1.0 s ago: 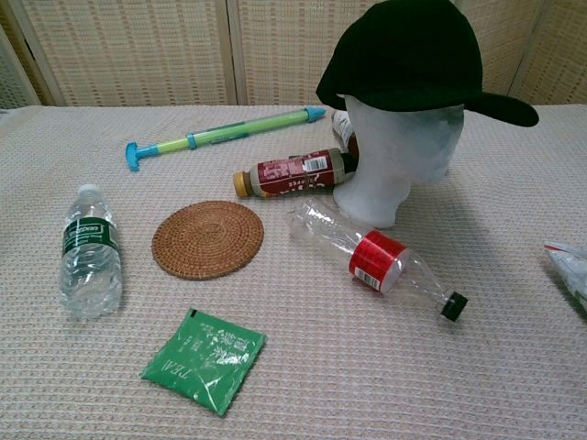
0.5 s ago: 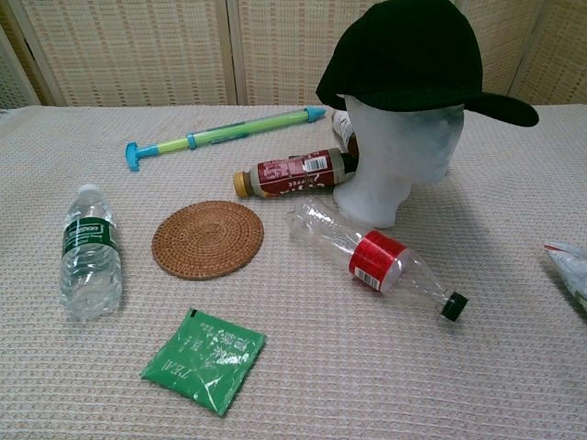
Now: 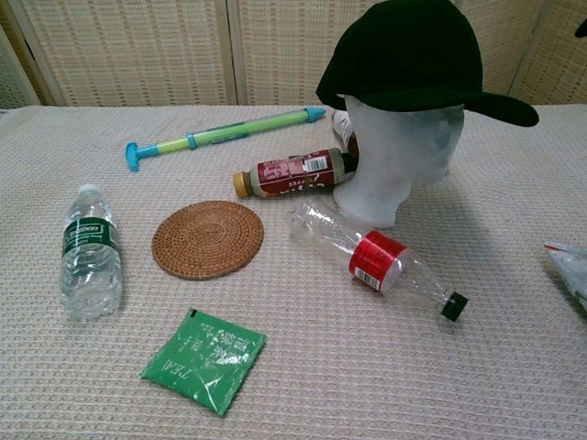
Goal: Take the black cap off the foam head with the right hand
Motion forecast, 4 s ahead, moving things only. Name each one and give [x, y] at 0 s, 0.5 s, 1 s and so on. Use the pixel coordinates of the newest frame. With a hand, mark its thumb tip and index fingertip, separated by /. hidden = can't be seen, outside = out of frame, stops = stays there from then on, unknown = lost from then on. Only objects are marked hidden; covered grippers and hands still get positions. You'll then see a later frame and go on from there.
black baseball cap: [415, 62] [415, 62] [412, 59] [431, 50] [431, 32] [463, 28] [525, 65] [538, 140] [525, 158]
black five-fingered robot hand: [585, 96]/[577, 34] [497, 126]/[503, 85] [488, 112]/[491, 92] [509, 66]/[518, 27] [501, 11]/[509, 0] outside outside outside [573, 170]/[564, 137]

